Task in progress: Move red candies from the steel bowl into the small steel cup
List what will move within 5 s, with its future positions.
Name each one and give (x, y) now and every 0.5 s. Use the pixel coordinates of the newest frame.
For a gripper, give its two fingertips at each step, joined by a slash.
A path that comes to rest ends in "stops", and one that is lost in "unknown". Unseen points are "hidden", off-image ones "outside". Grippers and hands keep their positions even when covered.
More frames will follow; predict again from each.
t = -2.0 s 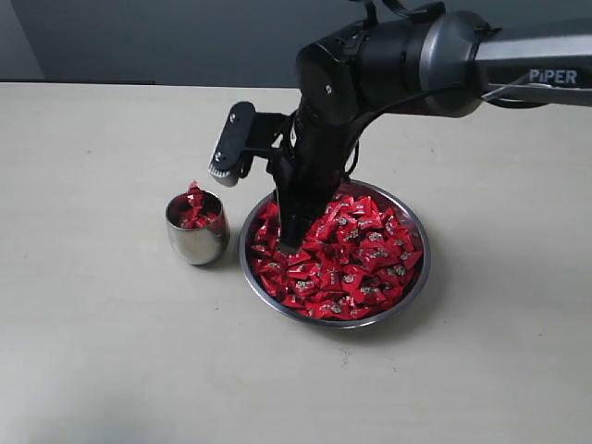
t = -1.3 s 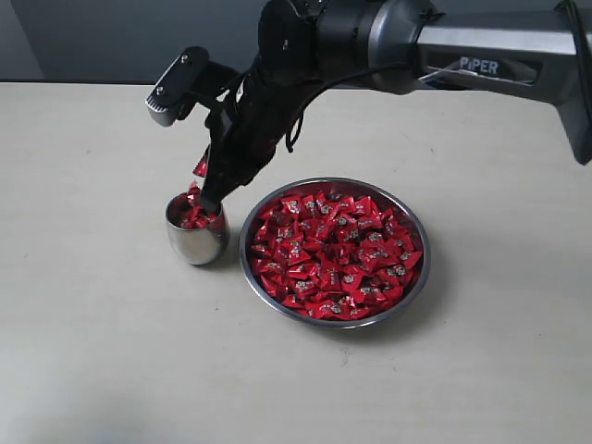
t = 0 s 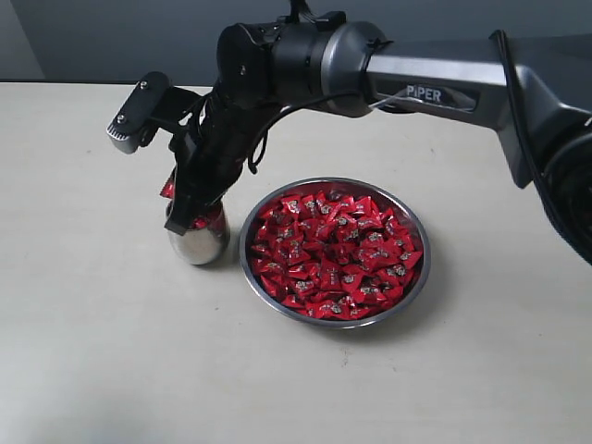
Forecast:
red wrapped candy: (176, 190) (183, 201) (183, 201) hidden hidden (199, 203) (200, 200) stops
robot's right gripper: (178, 209)/(184, 198) (185, 217)/(192, 206) (186, 217)/(192, 205) (183, 225)/(195, 200) (179, 217)/(194, 192) (176, 208)/(191, 184) (215, 134)/(231, 106) (329, 166)/(337, 161) (353, 229)/(361, 224) (354, 270)/(362, 265) (353, 295)/(361, 289)

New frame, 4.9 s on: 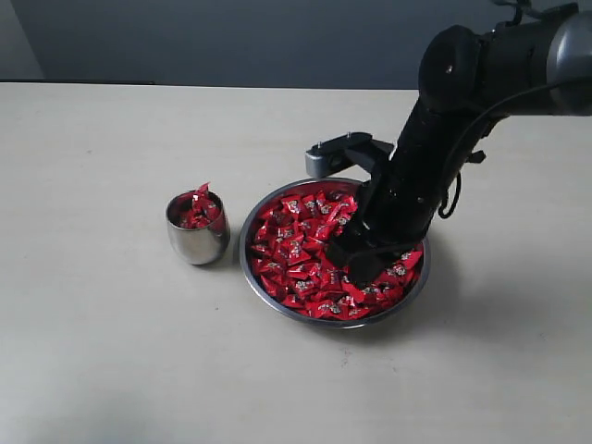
red wrapped candy: (367, 295) (367, 295) (367, 295) (369, 295) (371, 295) hidden hidden hidden (197, 175) (193, 190) (189, 206)
robot's right gripper: (350, 287)/(359, 281) (356, 289)/(364, 283) (324, 288)/(356, 273) (338, 303)/(370, 287) (345, 303)/(377, 287) (348, 314)/(377, 299) (353, 299)/(367, 292) (338, 246)/(352, 239) (173, 179)/(189, 174) (154, 206)/(170, 200) (163, 212)/(178, 206)

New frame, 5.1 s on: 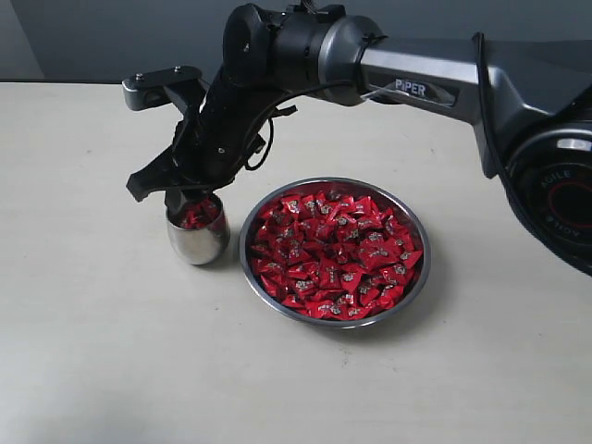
robot's right gripper: (164, 211)/(179, 205) (159, 212)/(183, 202) (156, 212)/(181, 203) (153, 209)/(179, 200) (157, 174)/(166, 171) (185, 97)/(185, 97) (232, 60)/(232, 60) (397, 176)/(397, 176) (343, 228)/(356, 223) (331, 247)/(355, 239) (332, 253)/(356, 244)

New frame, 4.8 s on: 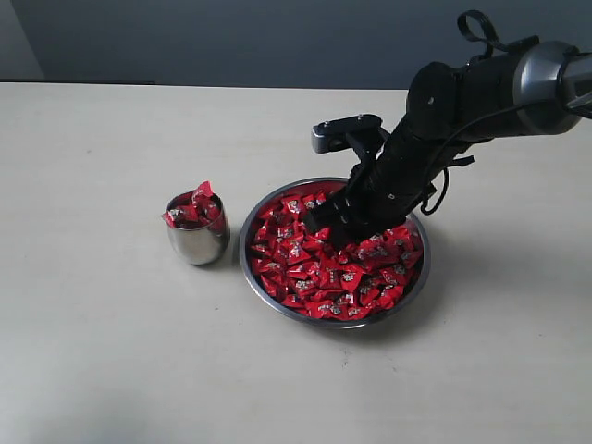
red wrapped candy: (343, 252) (344, 252) (344, 252) (346, 247) (334, 218) (258, 166) (175, 186) (183, 195) (185, 196) (186, 198) (185, 202)
robot's right gripper: (329, 247)/(353, 239) (335, 255)/(359, 246) (335, 263)/(359, 254) (346, 260)/(346, 260) (343, 225)/(343, 225) (246, 166)/(246, 165) (175, 196)/(175, 196) (185, 206)/(185, 206) (185, 204)/(186, 204) (186, 204)/(186, 204) (178, 208)/(198, 201)

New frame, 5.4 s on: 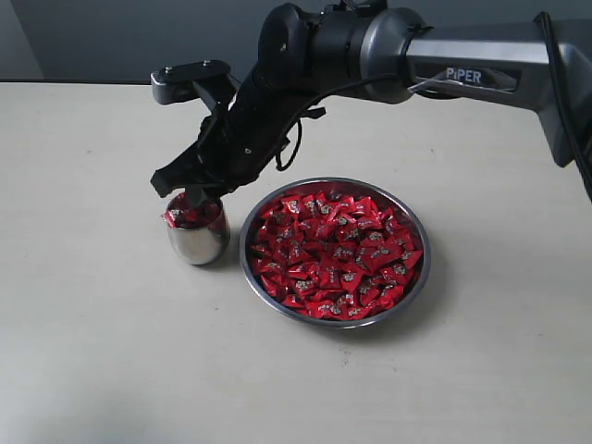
robot's right gripper: (183, 206)/(203, 198) (186, 201)/(206, 193) (182, 196)/(202, 189) (180, 178)/(197, 171) (225, 83)/(225, 83) (373, 111)/(373, 111) (431, 118)/(431, 118) (441, 100)/(441, 100) (562, 78)/(562, 78) outside outside

